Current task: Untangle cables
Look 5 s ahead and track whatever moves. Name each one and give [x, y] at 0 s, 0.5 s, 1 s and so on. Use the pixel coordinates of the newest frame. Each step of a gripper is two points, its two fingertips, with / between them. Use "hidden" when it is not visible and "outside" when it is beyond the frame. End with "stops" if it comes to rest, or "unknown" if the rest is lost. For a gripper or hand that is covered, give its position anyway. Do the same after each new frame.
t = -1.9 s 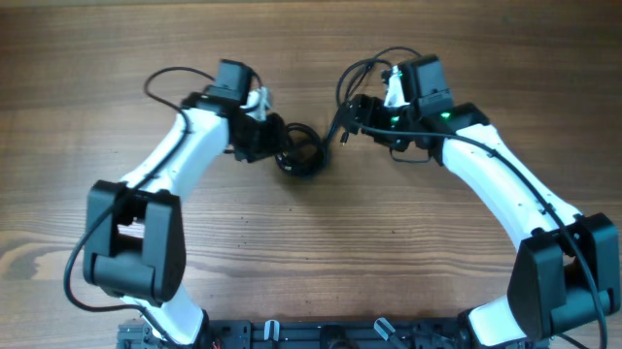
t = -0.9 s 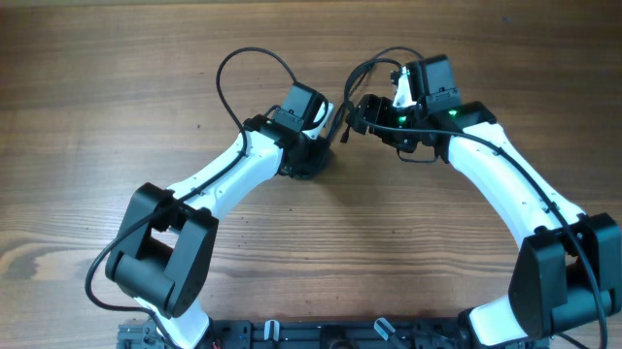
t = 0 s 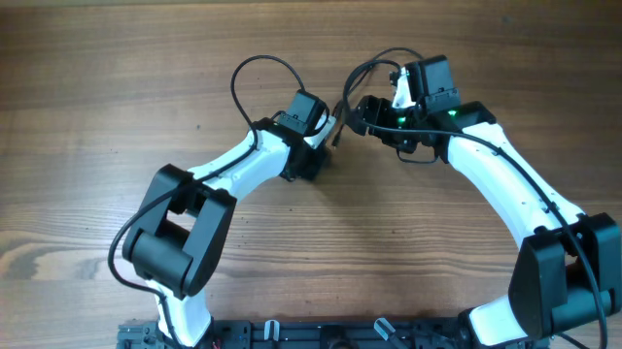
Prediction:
tangled black cables: [311, 147] [306, 141] [304, 137] [304, 137] [311, 133] [306, 136] [306, 140] [345, 135] stops
robot's left gripper: [308, 160]/[309, 161] [305, 148]/[305, 148] [313, 141]/[314, 141] [314, 141]/[314, 141] [314, 141]/[314, 141] [255, 104]/[255, 104] [163, 140]/[163, 140] [164, 142]/[174, 135] [261, 127]/[301, 129] [283, 146]/[319, 125] [310, 156]/[333, 122]
robot's right gripper: [347, 120]/[378, 133] [337, 105]/[364, 118] [318, 112]/[342, 118] [318, 132]/[337, 134] [327, 137]/[331, 138] [338, 142]/[341, 142] [360, 140]/[362, 141] [374, 137]/[374, 137] stops

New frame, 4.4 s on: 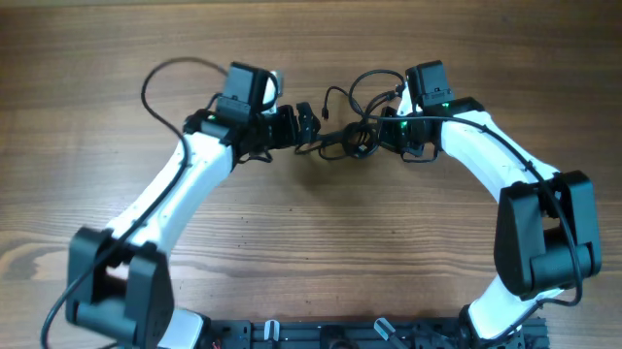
tangled black cables: [345, 135] [346, 134] [348, 134] [344, 130] [317, 116] [290, 129] [284, 143] [305, 144] [341, 150] [348, 158] [348, 160]
robot's left gripper: [279, 137]/[319, 125] [301, 157]/[326, 119] [316, 159]/[330, 138] [318, 129]/[318, 129] [245, 88]/[245, 87] [190, 105]/[190, 105] [174, 138]/[174, 138] [202, 142]/[202, 142] [221, 143]/[225, 141] [250, 140]/[265, 138] [297, 109]/[320, 109]
robot's right gripper: [374, 139]/[375, 139] [374, 139]/[375, 139] [374, 139]/[375, 139] [375, 139]/[375, 139] [357, 133]/[357, 133] [350, 137]/[351, 137] [379, 148]/[380, 148] [405, 140]/[406, 141] [439, 107]/[440, 108] [405, 124]/[411, 129] [419, 114]/[438, 125]

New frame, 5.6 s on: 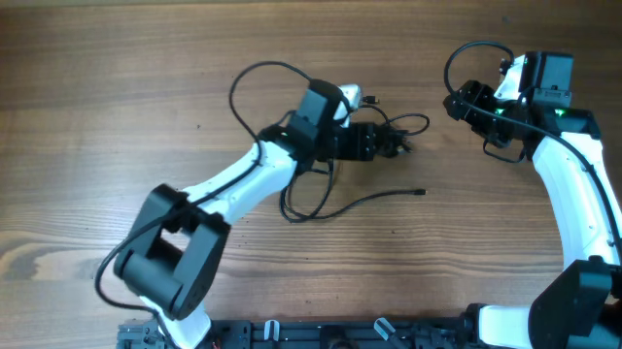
tangled black cables: [348, 160] [348, 160] [348, 160] [351, 158] [351, 158] [353, 156] [357, 150] [345, 163] [340, 163] [346, 160] [350, 160]
robot's left gripper: [358, 139]/[386, 141] [361, 152]/[384, 153] [322, 149]/[352, 151] [327, 125]/[359, 126] [329, 123]/[338, 123] [335, 125]/[335, 125] [339, 99]/[339, 99] [243, 155]/[243, 155] [184, 155]/[214, 134] [247, 96]/[273, 84] [338, 117]/[362, 112]
robot's right gripper: [446, 101]/[472, 119] [446, 102]/[473, 120] [445, 102]/[473, 121] [445, 103]/[473, 122] [445, 104]/[474, 122] [435, 101]/[463, 117] [406, 103]/[433, 113] stops

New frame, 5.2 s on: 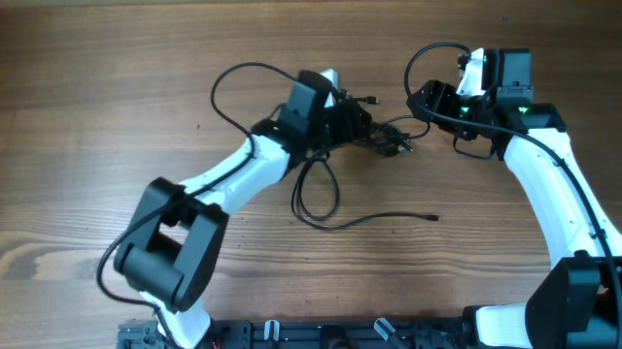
tangled black cables: [352, 160] [352, 159] [350, 162] [347, 164] [343, 164] [340, 163] [340, 161] [367, 150] [385, 144] [365, 140] [352, 139]
robot's left gripper: [348, 125]/[371, 119] [362, 145]/[383, 141] [355, 157]/[363, 156] [352, 160]/[353, 160] [334, 154]/[334, 154] [333, 154]/[333, 153] [332, 154]/[332, 154] [338, 157]/[338, 157] [320, 160]/[320, 160] [285, 160]/[285, 160] [238, 156]/[238, 156]
robot's right gripper: [409, 101]/[437, 114] [409, 101]/[437, 114] [409, 105]/[437, 118] [391, 125]/[413, 129] [373, 135]/[390, 136] [371, 142]/[380, 142] [389, 126]/[390, 126] [506, 82]/[506, 82] [578, 60]/[578, 60] [550, 71]/[550, 72] [608, 52]/[608, 53]

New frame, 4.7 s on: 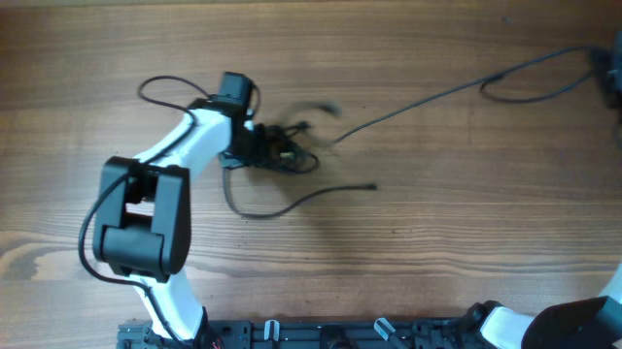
tangled black cables: [355, 136] [349, 141] [357, 156] stops
robot's left gripper: [255, 159]/[255, 159] [238, 156]/[238, 156] [238, 156]/[239, 156] [229, 161]/[245, 156] [211, 134]/[251, 120] stops
robot's right gripper: [604, 48]/[604, 48] [577, 65]/[577, 65] [503, 58]/[526, 76] [424, 86]/[450, 97] [382, 99]/[406, 111] [370, 117]/[390, 122] [367, 128]/[386, 131] [372, 132]/[387, 132] [363, 127]/[379, 128] [354, 123]/[372, 128] [370, 123]/[387, 128]

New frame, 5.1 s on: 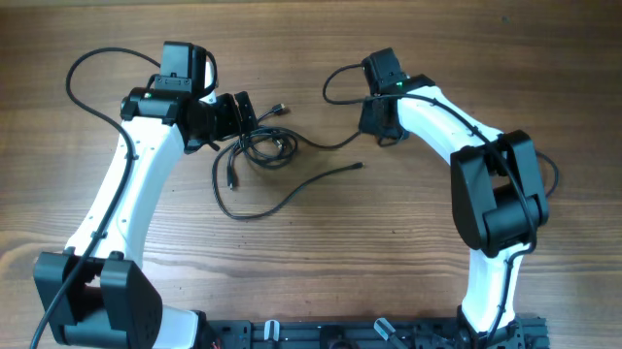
tangled black cables: [360, 158] [360, 158] [360, 158] [360, 158] [360, 159] [356, 158] [345, 154] [331, 138] [326, 132] stops
robot's left gripper: [210, 134]/[253, 119] [210, 134]/[253, 119] [210, 134]/[253, 119] [210, 134]/[254, 119] [210, 134]/[254, 119] [210, 136]/[253, 121] [210, 136]/[254, 121] [210, 136]/[254, 121] [210, 136]/[253, 120] [182, 140]/[220, 111] [176, 142]/[212, 110]
robot's right gripper: [374, 129]/[389, 132] [383, 133]/[383, 133] [359, 118]/[371, 122] [370, 123]/[383, 126] [373, 134]/[386, 136] [379, 131]/[380, 131] [366, 102]/[367, 102] [378, 30]/[378, 30] [363, 44]/[377, 44] [302, 91]/[321, 96] [267, 113]/[285, 118]

